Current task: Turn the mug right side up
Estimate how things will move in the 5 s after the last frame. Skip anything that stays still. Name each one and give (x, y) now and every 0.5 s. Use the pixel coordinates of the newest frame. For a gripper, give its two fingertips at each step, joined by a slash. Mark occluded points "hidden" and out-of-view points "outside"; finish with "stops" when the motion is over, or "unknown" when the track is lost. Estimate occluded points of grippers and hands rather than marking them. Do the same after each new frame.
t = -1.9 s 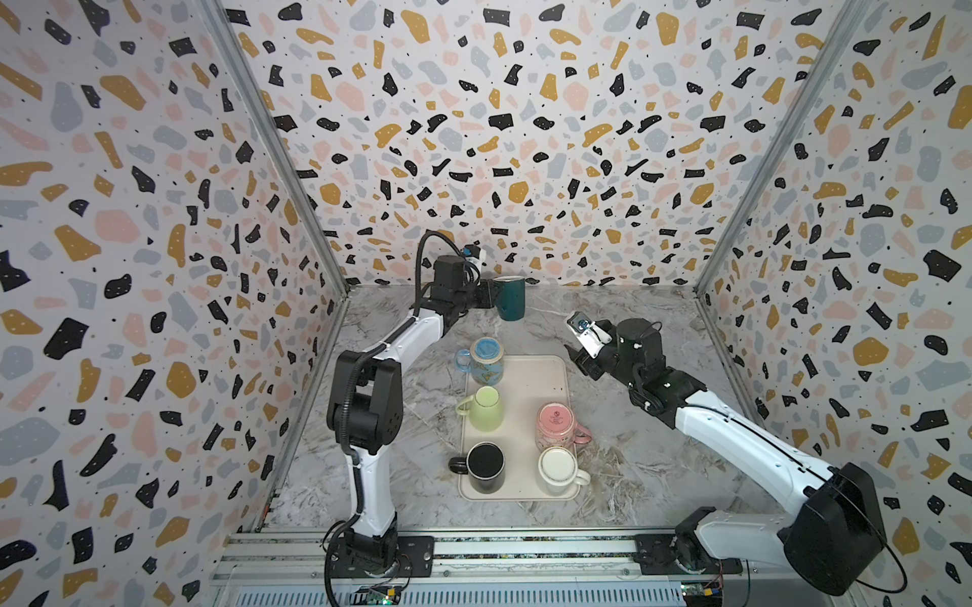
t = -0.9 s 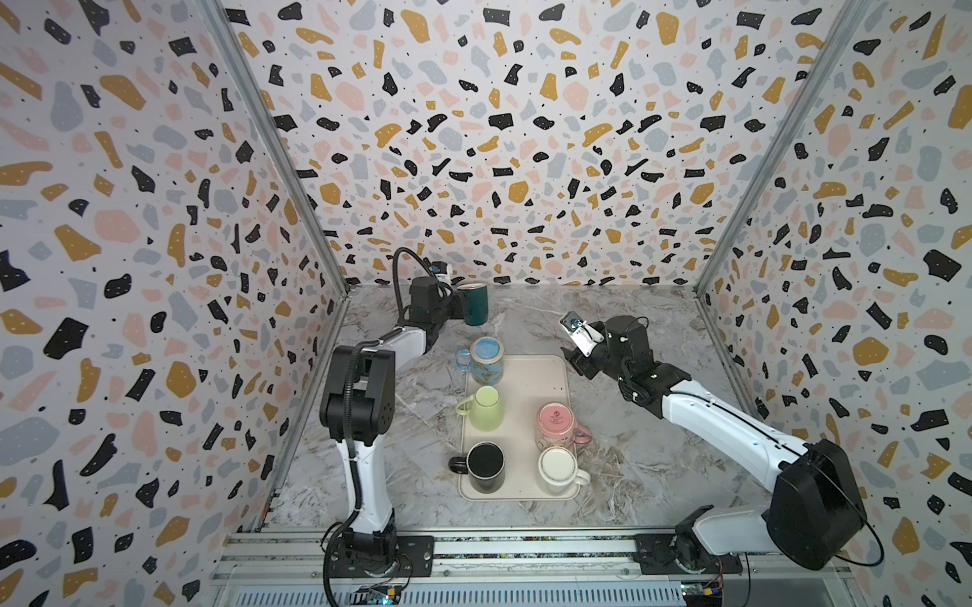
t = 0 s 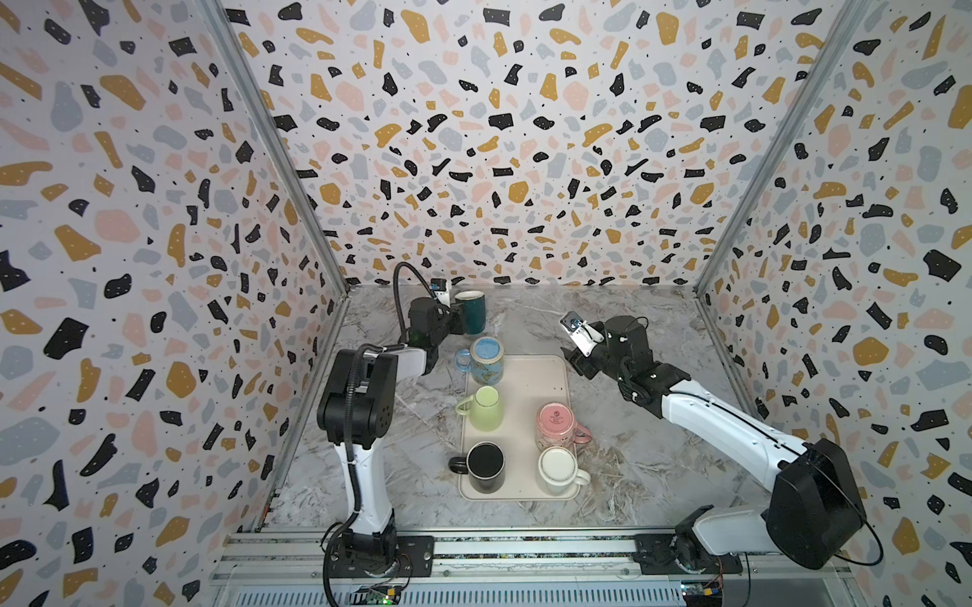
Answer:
robot's left gripper: (460, 305)/(464, 305) (460, 310)/(464, 310) (464, 311)/(468, 312) (465, 314)/(468, 314) (467, 315)/(470, 316) (466, 322)/(473, 323) (465, 322)/(476, 325) (460, 319)/(473, 321) (446, 320)/(459, 312) (440, 373)/(437, 356) (455, 368)/(450, 352)

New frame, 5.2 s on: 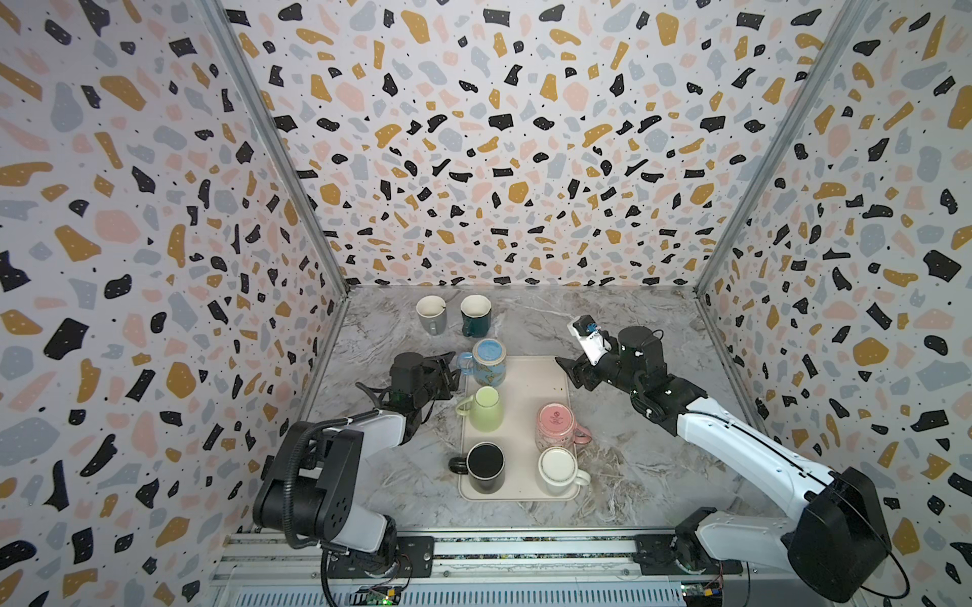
light blue mug with yellow inside: (488, 361) (488, 361) (489, 363) (491, 364) (495, 362) (503, 357) (508, 355) (511, 355) (510, 361) (511, 368) (515, 375)
robot's left gripper: (459, 368)/(454, 353) (467, 361)/(461, 348) (470, 360)/(465, 348) (472, 351)/(469, 347) (477, 346)/(476, 343) (490, 334)/(489, 331) (498, 333)/(498, 331) (511, 329)/(512, 327) (519, 333)/(519, 332) (523, 345)/(524, 344) (532, 352)/(533, 352)
robot's right gripper: (555, 359)/(577, 339) (558, 354)/(580, 335) (560, 353)/(582, 335) (560, 353)/(583, 335) (562, 352)/(585, 335) (562, 354)/(585, 336) (563, 354)/(585, 337) (564, 357)/(587, 340) (565, 357)/(588, 339) (558, 334)/(579, 322) (545, 329)/(561, 322)

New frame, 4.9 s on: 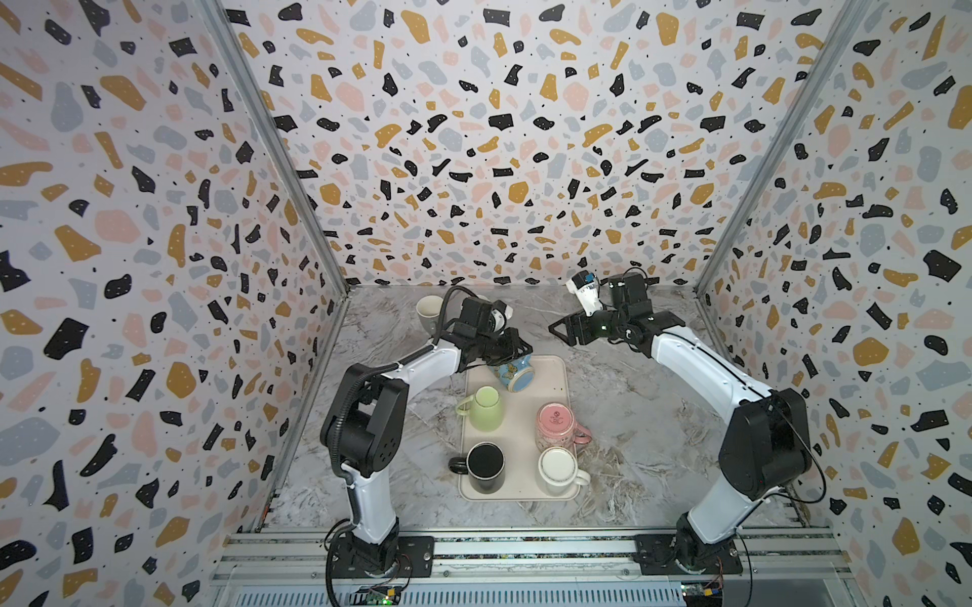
robot's left gripper: (530, 350)/(532, 349) (535, 365)/(537, 365) (541, 368)/(542, 368) (542, 371)/(543, 371) (541, 376)/(543, 377) (541, 377)/(542, 378) stops
robot's right gripper: (549, 328)/(567, 320) (539, 339)/(553, 336) (534, 340)/(545, 339) (532, 344)/(541, 344) (534, 347)/(541, 348) (533, 349)/(538, 351) (533, 353)/(537, 355) (534, 362)/(538, 364) (534, 366)/(537, 368) stops

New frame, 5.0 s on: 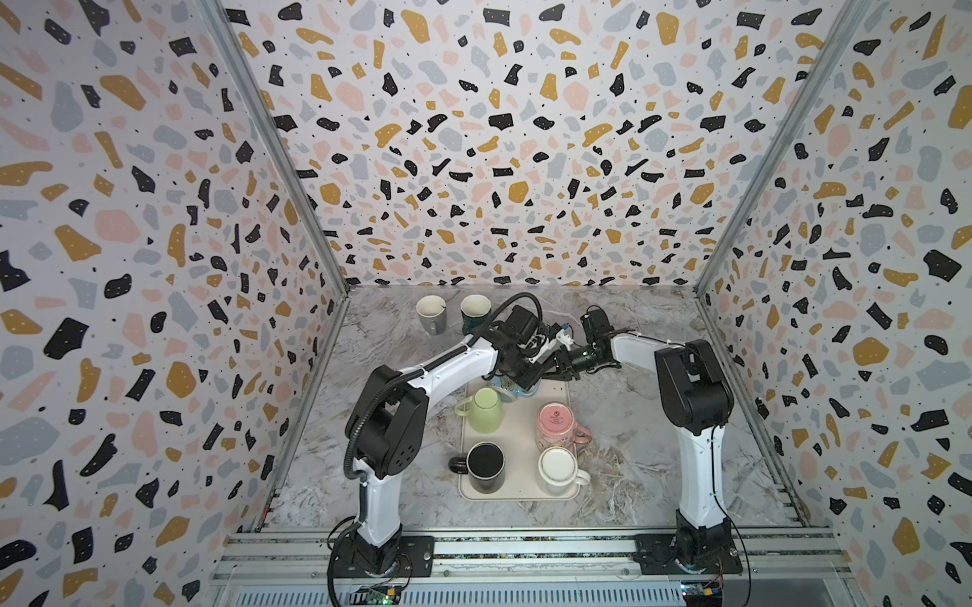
light blue mug with yellow inside: (510, 381) (512, 376) (513, 370) (521, 364) (522, 364) (522, 368) (522, 369) (522, 369) (519, 369) (516, 361) (515, 360)
robot's left gripper: (534, 376)/(536, 377) (534, 355)/(537, 357) (529, 336)/(532, 338) (525, 327)/(528, 329) (525, 327)/(528, 329) (527, 329)/(530, 331) (527, 332)/(529, 334) (526, 333)/(529, 335) (524, 336)/(527, 337) (518, 335)/(520, 336) (514, 336)/(516, 337)
robot's right gripper: (536, 372)/(538, 374) (538, 369)/(539, 371) (538, 354)/(540, 356) (540, 346)/(542, 347) (540, 353)/(542, 353) (538, 361)/(540, 359) (539, 362)/(541, 361) (538, 362)/(541, 361) (536, 362)/(539, 360) (536, 372)/(539, 370) (536, 373)/(540, 371)

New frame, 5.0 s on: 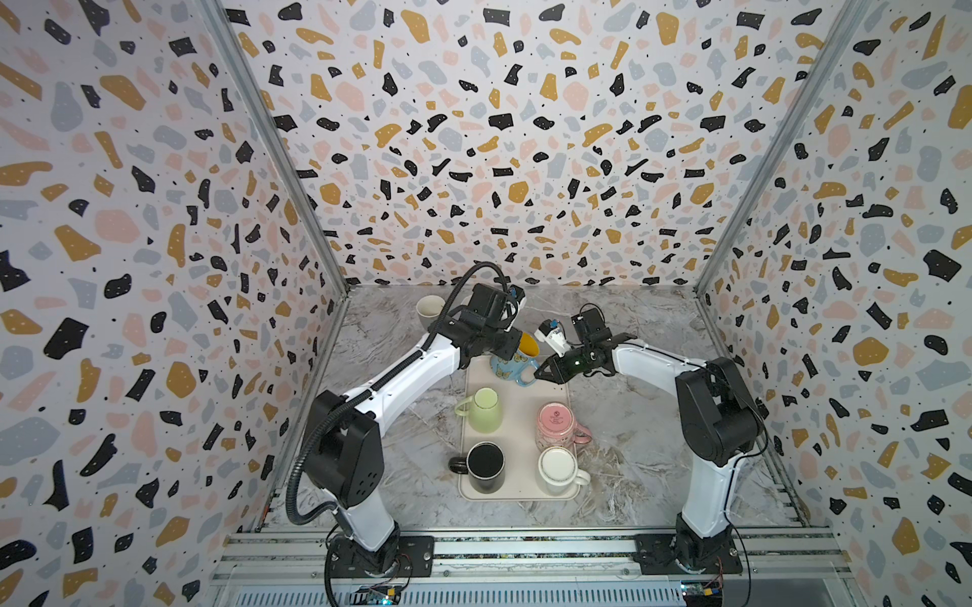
robot's left gripper: (514, 336)/(516, 337) (510, 341)/(512, 342) (506, 339)/(508, 340) (505, 339)/(507, 340) (505, 339)/(507, 340) (505, 339)/(508, 341) (504, 342)/(507, 342) (503, 341)/(506, 342) (500, 341)/(502, 342) (496, 337)/(498, 337) (494, 335)/(496, 336)
robot's right gripper: (536, 373)/(540, 371) (536, 372)/(540, 370) (537, 366)/(540, 363) (538, 365)/(542, 362) (536, 366)/(539, 363) (531, 369)/(536, 365) (524, 374)/(531, 368) (521, 374)/(525, 371) (522, 372)/(525, 368) (522, 363)/(525, 359) (523, 351)/(527, 347)

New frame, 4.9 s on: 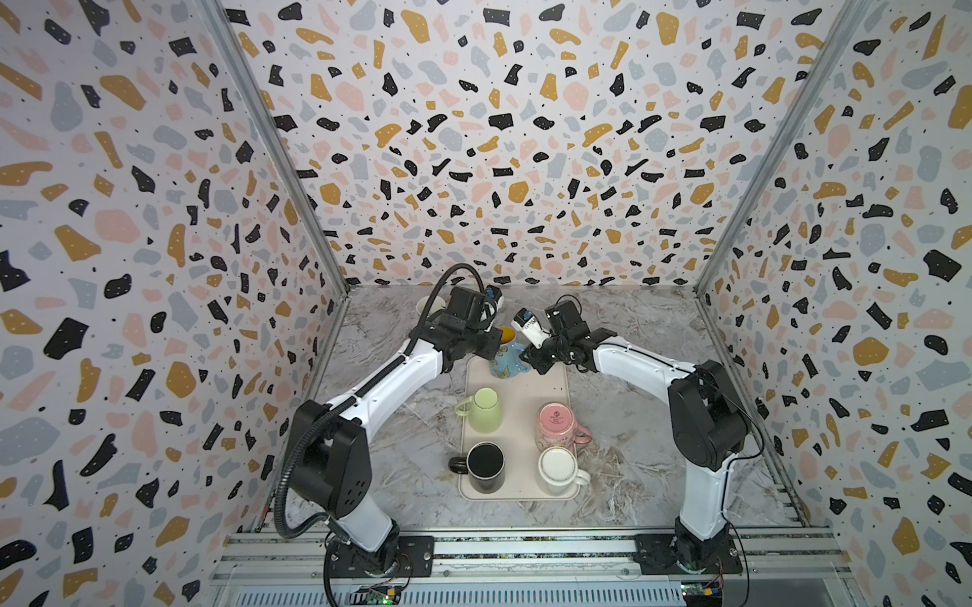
light blue mug with yellow inside: (509, 352) (514, 338) (523, 322) stops
robot's left gripper: (494, 335)/(496, 336) (493, 335)/(495, 336) (490, 334)/(492, 335) (486, 332)/(488, 333) (482, 331)/(485, 332) (483, 331)/(485, 332) (484, 334)/(486, 334) (483, 335)/(486, 336) (475, 325)/(489, 329) (462, 315)/(486, 320) (458, 316)/(485, 320)
robot's right gripper: (521, 354)/(525, 350) (530, 336)/(534, 332) (539, 319)/(544, 316) (538, 313)/(543, 311) (536, 310)/(540, 307) (537, 313)/(541, 311) (535, 318)/(540, 315) (530, 331)/(541, 324) (542, 323)/(562, 313) (560, 353)/(579, 351) (573, 396)/(591, 405)

